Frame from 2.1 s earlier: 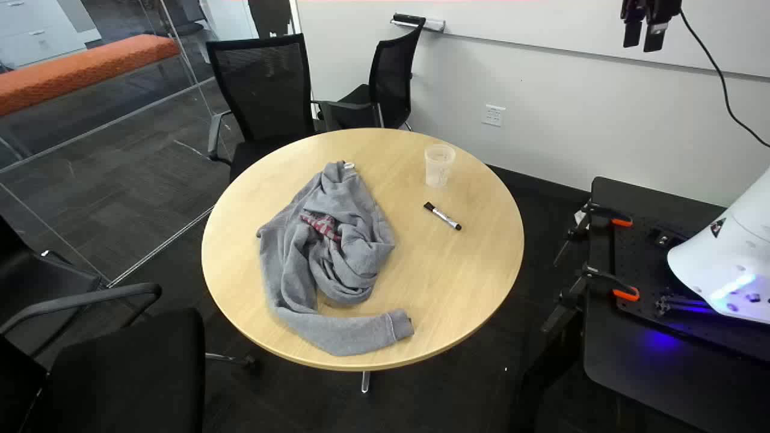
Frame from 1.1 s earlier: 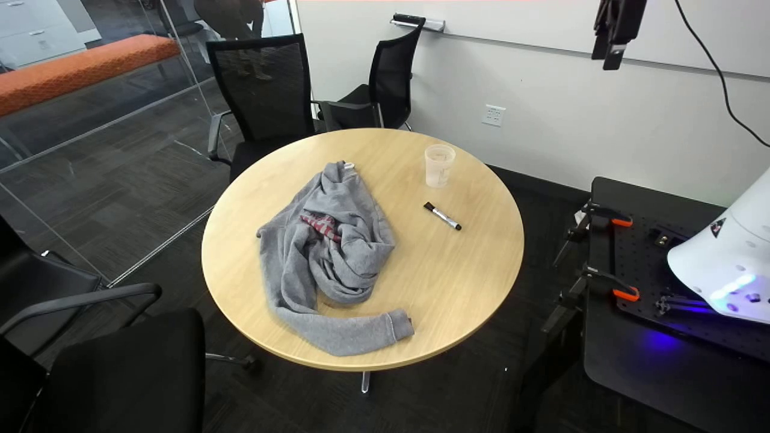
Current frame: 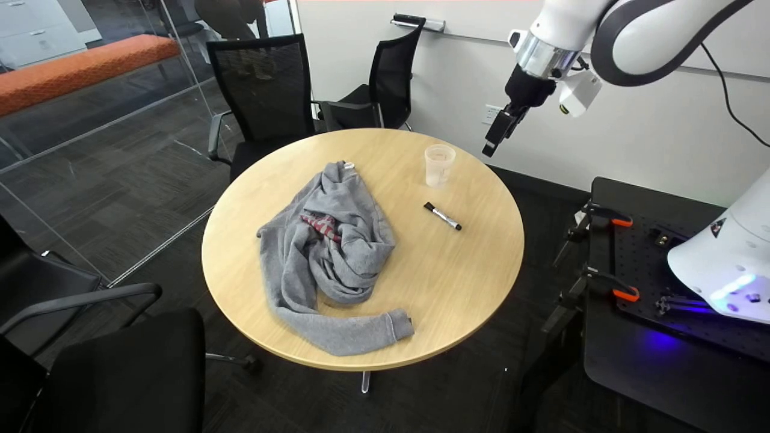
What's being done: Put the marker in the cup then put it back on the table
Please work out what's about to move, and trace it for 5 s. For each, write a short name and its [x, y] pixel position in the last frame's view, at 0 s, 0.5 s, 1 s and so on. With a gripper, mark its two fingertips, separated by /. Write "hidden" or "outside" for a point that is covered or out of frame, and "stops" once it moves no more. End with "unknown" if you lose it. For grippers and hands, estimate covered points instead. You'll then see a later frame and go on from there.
black and white marker: [442, 216] [442, 216] [442, 216] [442, 216] [442, 216] [442, 216] [442, 216] [442, 216] [437, 210] [442, 205] [451, 196]
gripper: [503, 134]/[487, 152] [499, 150]/[481, 167] [497, 153]/[479, 170] [494, 151]/[476, 169] [477, 175]/[457, 192] [460, 192]/[440, 207] [451, 200]/[429, 214] [440, 208]/[427, 217] [434, 205]/[429, 208] [435, 192]/[430, 195] [445, 191]/[441, 195]

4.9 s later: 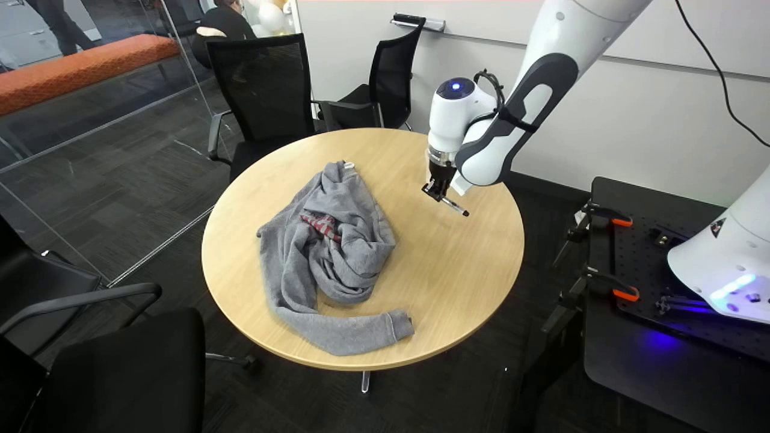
black and white marker: [446, 202] [465, 181] [459, 167] [442, 158] [438, 148] [437, 143] hidden hidden hidden hidden hidden
gripper: [441, 194]/[437, 198] [459, 178]/[455, 182] [452, 162]/[447, 167] [440, 146]/[434, 150] [438, 124]/[431, 126] [438, 127]/[431, 129] [441, 109]/[434, 110] [446, 107]/[439, 106] [451, 103]/[444, 102] [448, 114]/[442, 113] [446, 124]/[440, 124]

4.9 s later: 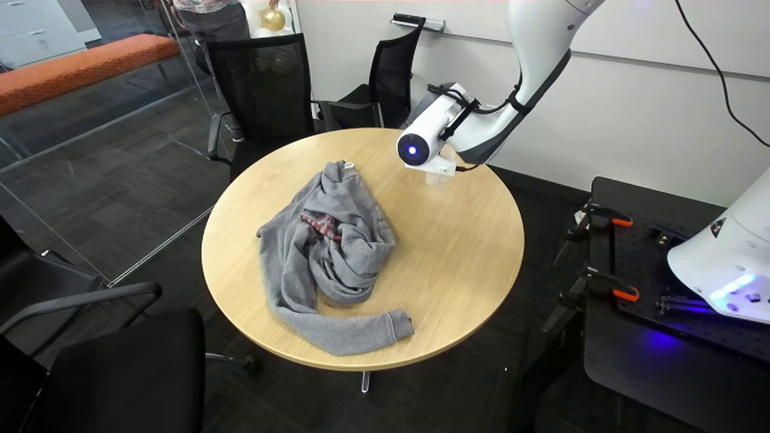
gripper: [447, 122]/[441, 121] [442, 130]/[437, 129] [445, 133]/[427, 131] [446, 131]/[418, 127] [447, 116]/[417, 110] [461, 103]/[430, 97] [468, 106]/[435, 103] [465, 119]/[433, 117] [464, 126]/[432, 128] [464, 130]/[432, 130] [461, 136]/[430, 135]

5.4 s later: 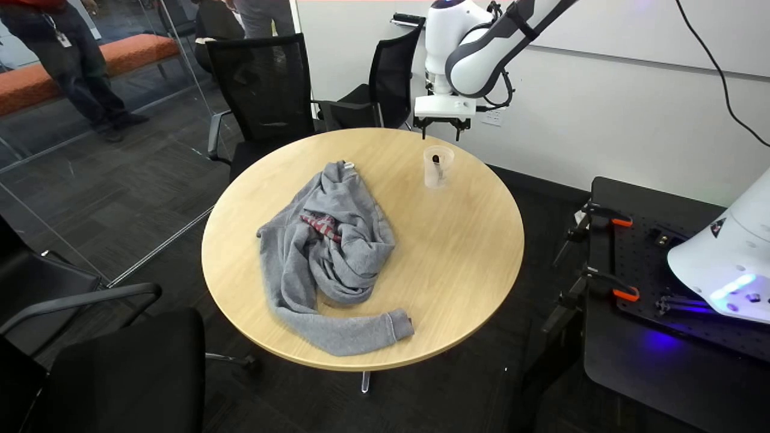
gripper: [455, 138]/[425, 136] [450, 141]/[420, 138] [443, 145]/[423, 142] [447, 146]/[428, 143] [451, 150]/[433, 147] [451, 155]/[435, 153] [449, 156]/[435, 154] [450, 156]/[434, 154] [449, 155]/[433, 152] [448, 155]/[432, 153] [446, 160]/[435, 158]

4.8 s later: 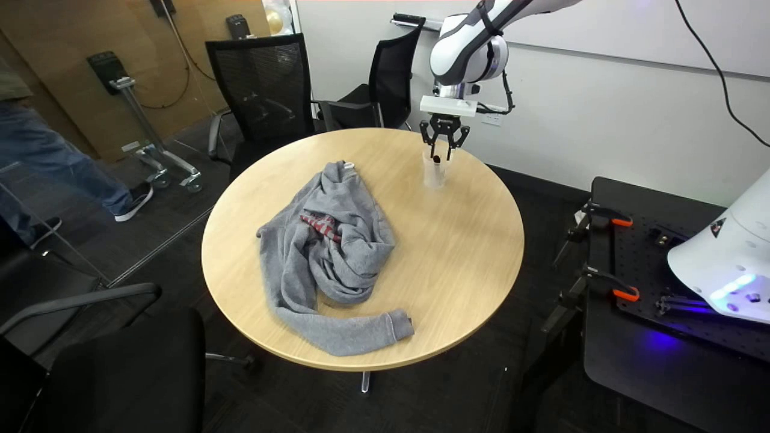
black and white marker: [436, 168] [436, 167] [436, 155] [437, 144] [439, 135] [435, 151] [438, 167] [436, 174] [433, 181] [427, 192] [421, 201]
gripper: [448, 158]/[433, 156] [443, 159]/[436, 158] [441, 148]/[434, 147] [446, 130]/[438, 129] [448, 128]/[440, 128] [445, 148]/[437, 148] [448, 164]/[441, 165] [448, 165]/[441, 166] [443, 177]/[436, 179] [438, 190]/[431, 193] [432, 203]/[426, 205]

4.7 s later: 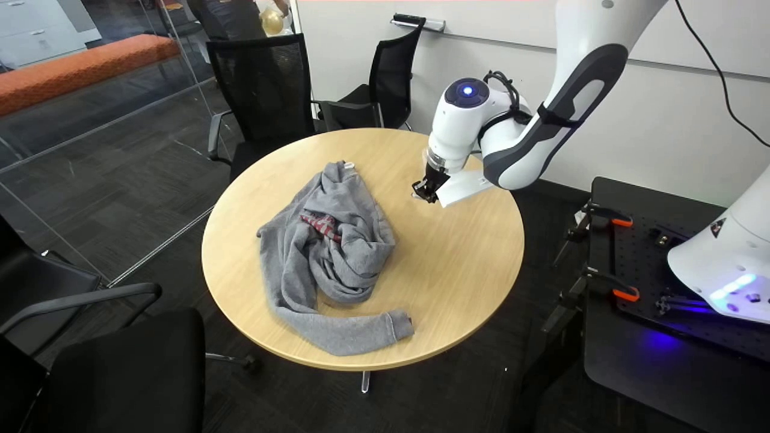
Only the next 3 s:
black and white marker: [423, 197] [419, 205] [415, 212] [411, 219] [411, 218] [413, 216] [417, 214]
gripper: [435, 196]/[428, 199] [431, 208]/[425, 210] [432, 214]/[422, 219] [431, 204]/[406, 216] [431, 187]/[401, 197] [433, 167]/[401, 174] [434, 168]/[402, 175]

